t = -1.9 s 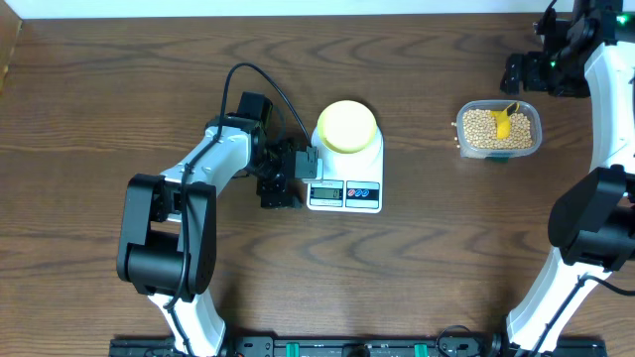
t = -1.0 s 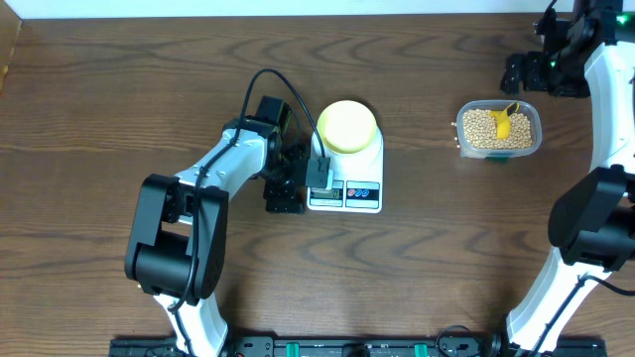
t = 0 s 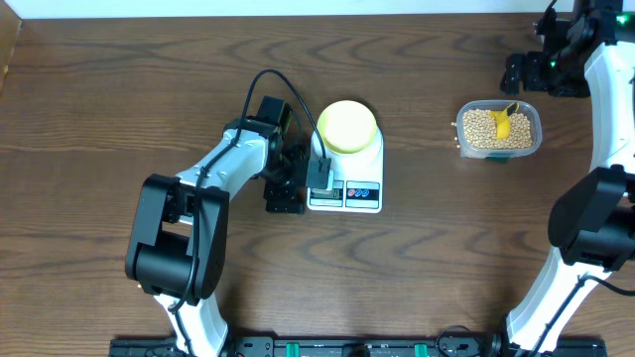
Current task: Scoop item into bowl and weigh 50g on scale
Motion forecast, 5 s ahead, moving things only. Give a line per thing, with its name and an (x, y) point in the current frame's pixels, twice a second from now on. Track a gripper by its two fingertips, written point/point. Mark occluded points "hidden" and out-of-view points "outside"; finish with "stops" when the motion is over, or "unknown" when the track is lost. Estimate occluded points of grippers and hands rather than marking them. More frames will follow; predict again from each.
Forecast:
robot's right gripper: (502, 86)/(552, 89) (502, 86)/(552, 89) (502, 86)/(552, 89) (502, 91)/(551, 94) (503, 106)/(553, 110) (505, 111)/(540, 113) (497, 109)/(513, 109) (499, 121)/(502, 121) (505, 123)/(505, 123) (509, 121)/(509, 121) (517, 123)/(517, 123)

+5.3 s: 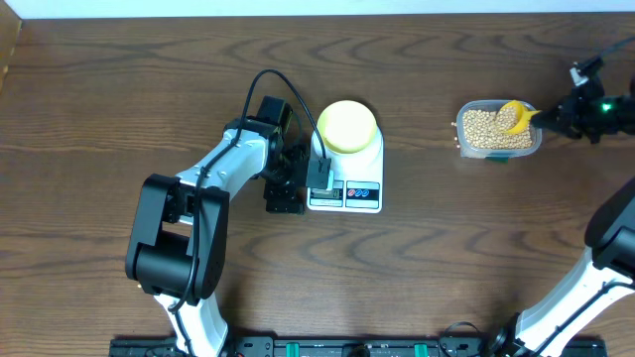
yellow scoop: (518, 117) (524, 114) (531, 111) (528, 103) (527, 98) (514, 92) (469, 89) (406, 100) (392, 102) (379, 105) (365, 107)
robot's right gripper: (535, 121)/(535, 121) (554, 124)/(554, 124) (552, 118)/(552, 118) (550, 112)/(550, 112) (550, 110)/(550, 110) (540, 104)/(540, 104) (491, 99)/(491, 99) (432, 106)/(432, 106) (406, 107)/(406, 107) (400, 105)/(400, 105) (387, 110)/(387, 110)

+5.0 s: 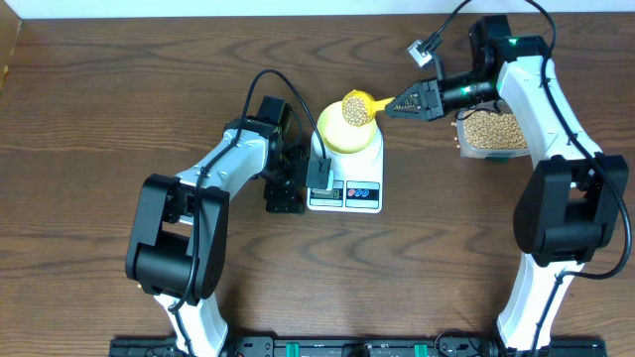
yellow scoop: (365, 107) (365, 109) (366, 107) (365, 105) (358, 110) (350, 112) (361, 105) (383, 93) (405, 82) (456, 96) (513, 117)
robot's right gripper: (387, 110)/(387, 110) (381, 115)/(381, 115) (382, 106)/(382, 106) (381, 106)/(381, 106) (370, 111)/(370, 111) (359, 118)/(359, 118) (360, 105)/(360, 105) (361, 103)/(361, 103) (404, 85)/(404, 85) (499, 102)/(499, 102) (521, 119)/(521, 119)

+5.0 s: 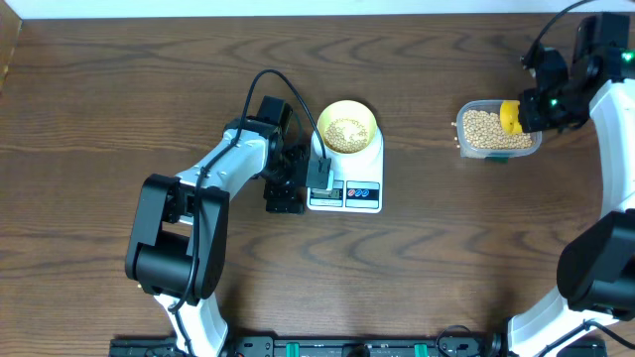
yellow scoop: (513, 117) (507, 123) (500, 123) (503, 121) (515, 120) (524, 116) (520, 104) (492, 89) (431, 88) (383, 94) (365, 106)
robot's right gripper: (521, 119)/(521, 119) (508, 129)/(508, 129) (504, 128)/(504, 128) (505, 133)/(505, 133) (529, 132)/(529, 132) (539, 131)/(539, 131) (536, 118)/(536, 118) (510, 106)/(510, 106) (445, 101)/(445, 101) (403, 108)/(403, 108) (383, 118)/(383, 118)

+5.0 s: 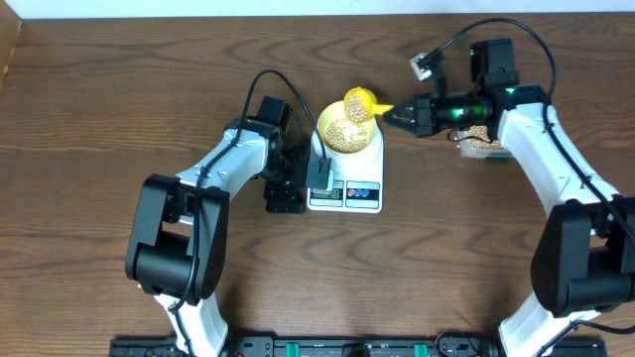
yellow scoop: (365, 106) (359, 110) (363, 105) (365, 102) (352, 109) (352, 108) (378, 86) (461, 87) (510, 105) (508, 115) (504, 122)
robot's right gripper: (383, 118)/(383, 118) (371, 127)/(371, 127) (385, 114)/(385, 114) (380, 118)/(380, 118) (372, 123)/(372, 123) (372, 122)/(372, 122) (376, 102)/(376, 102) (485, 100)/(485, 100) (517, 122)/(517, 122) (515, 128)/(515, 128) (508, 132)/(508, 132)

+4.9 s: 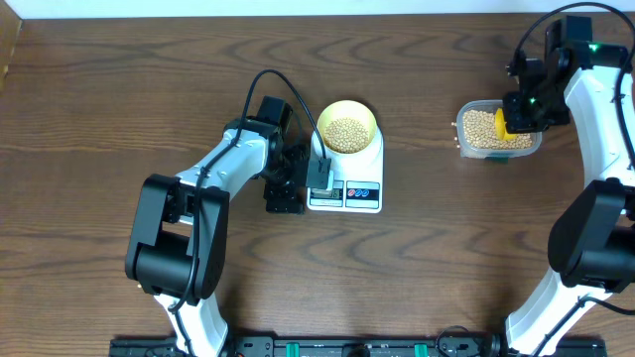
robot's right gripper: (510, 128)/(510, 128) (507, 130)/(507, 130) (508, 126)/(508, 126) (509, 117)/(512, 117) (512, 94)/(517, 94) (511, 82)/(538, 81) (512, 100)/(540, 100) (506, 110)/(522, 110) (501, 102)/(516, 102) (509, 109)/(517, 110) (513, 109)/(513, 109)

